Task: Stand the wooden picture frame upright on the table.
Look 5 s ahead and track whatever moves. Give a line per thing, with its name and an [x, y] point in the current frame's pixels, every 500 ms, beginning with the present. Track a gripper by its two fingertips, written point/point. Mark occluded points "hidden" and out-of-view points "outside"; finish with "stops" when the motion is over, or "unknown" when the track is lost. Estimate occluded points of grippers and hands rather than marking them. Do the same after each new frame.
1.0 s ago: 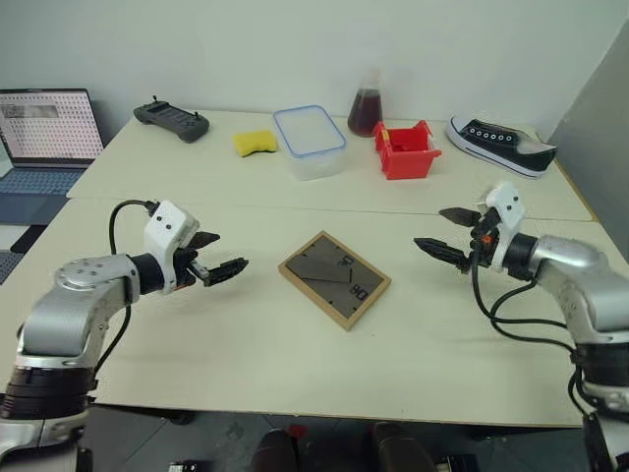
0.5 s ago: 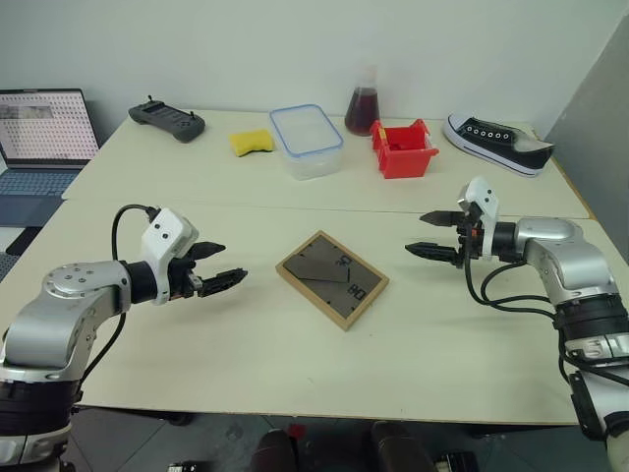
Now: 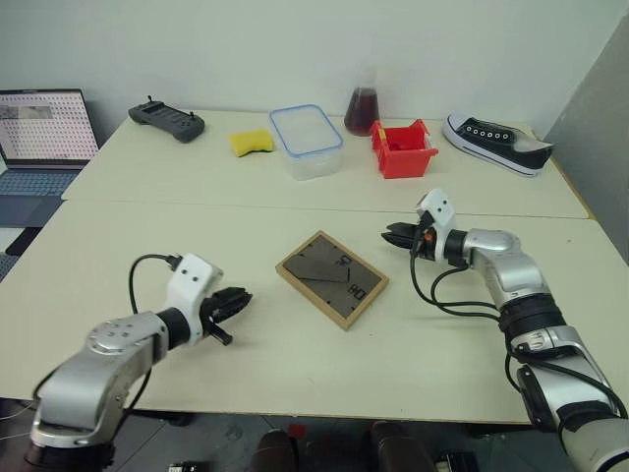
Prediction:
wooden picture frame: [332, 280] [333, 284] [338, 294] [339, 295] [337, 295] [327, 288] [331, 289] [332, 244] [336, 245] [337, 257] [339, 265]
left gripper: [246, 290]/[253, 295] [291, 286]/[294, 289] [305, 281]/[307, 285] [305, 299]/[305, 303] [303, 317]/[300, 320] [331, 311]/[324, 317] [335, 315]/[329, 321] [334, 280]/[327, 285] [338, 281]/[331, 286] [337, 293]/[330, 298] [339, 299]/[332, 304]
right gripper: [386, 227]/[381, 235] [371, 267]/[369, 270] [377, 290]/[375, 293] [387, 286]/[385, 289] [387, 291]/[385, 294] [362, 293]/[360, 297] [368, 291]/[366, 295] [397, 223]/[390, 235] [393, 214]/[382, 235] [399, 216]/[385, 246] [410, 203]/[397, 246]

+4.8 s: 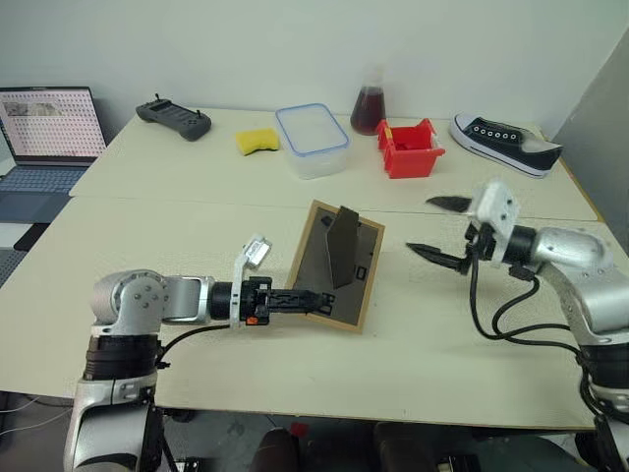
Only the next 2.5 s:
wooden picture frame: [335, 266] [346, 264] [352, 261] [354, 248] [349, 214] [344, 212]
left gripper: [334, 302]/[327, 306] [347, 296]/[339, 301] [354, 294]/[345, 299] [319, 262]/[314, 268] [278, 240]/[295, 254] [263, 242]/[295, 262]
right gripper: [426, 201]/[405, 244] [386, 208]/[386, 249] [370, 217]/[377, 244] [373, 222]/[378, 242] [352, 228]/[360, 237] [340, 246]/[349, 244]

